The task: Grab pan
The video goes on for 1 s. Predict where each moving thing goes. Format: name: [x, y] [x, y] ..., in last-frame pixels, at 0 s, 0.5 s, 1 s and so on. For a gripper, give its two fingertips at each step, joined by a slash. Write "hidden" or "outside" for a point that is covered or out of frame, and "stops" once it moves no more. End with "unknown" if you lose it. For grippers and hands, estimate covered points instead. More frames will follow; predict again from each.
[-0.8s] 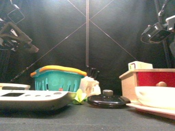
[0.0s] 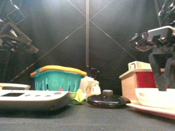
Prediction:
white pan: [158, 98] [158, 99] [153, 100]
pink plate: [156, 110] [156, 110] [153, 111]
right gripper: [163, 94]/[174, 94] [168, 97]/[174, 102] [167, 96]/[164, 101]

